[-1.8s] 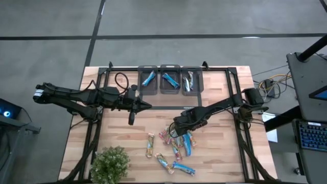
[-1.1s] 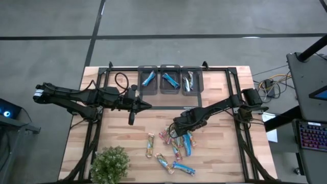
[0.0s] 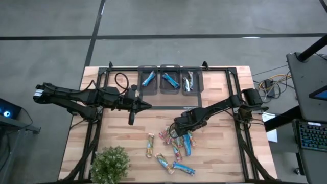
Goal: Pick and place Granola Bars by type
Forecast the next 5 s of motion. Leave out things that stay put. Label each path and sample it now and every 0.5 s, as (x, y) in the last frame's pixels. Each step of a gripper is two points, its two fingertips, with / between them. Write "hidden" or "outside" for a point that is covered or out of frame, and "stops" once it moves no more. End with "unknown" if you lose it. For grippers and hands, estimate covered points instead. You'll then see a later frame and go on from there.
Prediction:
blue granola bar: (190, 136) (190, 136) (190, 136) (190, 136) (190, 136) (190, 134) (190, 132) (189, 124) (189, 108) (193, 96) (196, 85)
robot's right gripper: (185, 132)/(191, 130) (185, 133)/(190, 131) (185, 133)/(188, 132) (186, 133)/(188, 132) (186, 133)/(188, 132) (186, 132)/(188, 132) (186, 128)/(188, 127) (185, 120)/(186, 119) (185, 104)/(187, 104) (190, 89)/(191, 89) (194, 79)/(195, 79)

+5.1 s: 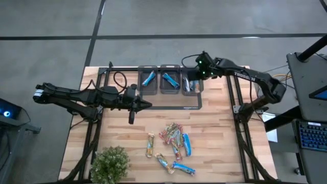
robot's left gripper: (152, 105)/(152, 105) (152, 103)/(152, 103) (152, 103)/(152, 103) (152, 103)/(152, 103) (152, 103)/(152, 103) (152, 103)/(152, 103) (152, 103)/(152, 103) (152, 103)/(152, 103) (152, 102)/(153, 105) (154, 108)/(154, 112) (153, 118)/(153, 121)
robot's right gripper: (194, 78)/(195, 78) (194, 76)/(195, 76) (193, 77)/(195, 77) (191, 76)/(195, 76) (191, 75)/(194, 74) (186, 83)/(187, 83) (181, 100)/(181, 100) (183, 115)/(183, 115) (185, 114)/(185, 113) stops

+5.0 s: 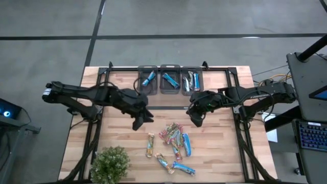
robot's left gripper: (153, 118)/(153, 121) (147, 132)/(148, 135) (147, 138)/(148, 141) (146, 137)/(149, 139) (147, 135)/(151, 136) (146, 138)/(150, 139) (148, 139)/(151, 140) (149, 137)/(152, 138) (149, 137)/(153, 138) (149, 137)/(154, 138) (146, 140)/(153, 142)

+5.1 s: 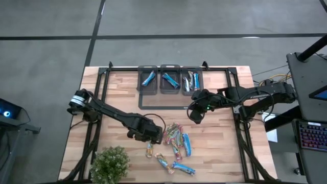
yellow-orange granola bar: (150, 145) (150, 145) (150, 145) (150, 145) (150, 145) (150, 145) (150, 145) (150, 144) (153, 140) stops
robot's left gripper: (146, 141)/(153, 143) (146, 140)/(153, 141) (146, 139)/(154, 140) (146, 140)/(153, 141) (147, 141)/(152, 141) (148, 141)/(151, 141) (148, 141)/(151, 141) (149, 141)/(151, 142) (151, 136)/(154, 136) (151, 134)/(153, 134) (154, 133)/(158, 135)

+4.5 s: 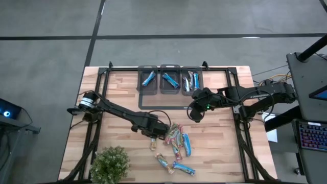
robot's left gripper: (151, 134)/(153, 134) (154, 133)/(158, 135) (151, 131)/(157, 132) (153, 129)/(158, 130) (152, 130)/(158, 131) stops

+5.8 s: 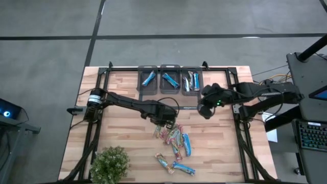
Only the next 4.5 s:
yellow-orange granola bar: (159, 127) (164, 118) (168, 110) (173, 99) (181, 92) (184, 86) (185, 80) (188, 79) (190, 80) (191, 81)
robot's left gripper: (160, 122)/(161, 123) (164, 116)/(166, 117) (170, 104)/(172, 105) (174, 92)/(176, 93) (183, 84)/(184, 85) (185, 75)/(187, 76) (186, 66)/(187, 66) (190, 68)/(191, 69) stops
robot's right gripper: (199, 102)/(199, 102) (210, 100)/(210, 100) (216, 102)/(216, 102) stops

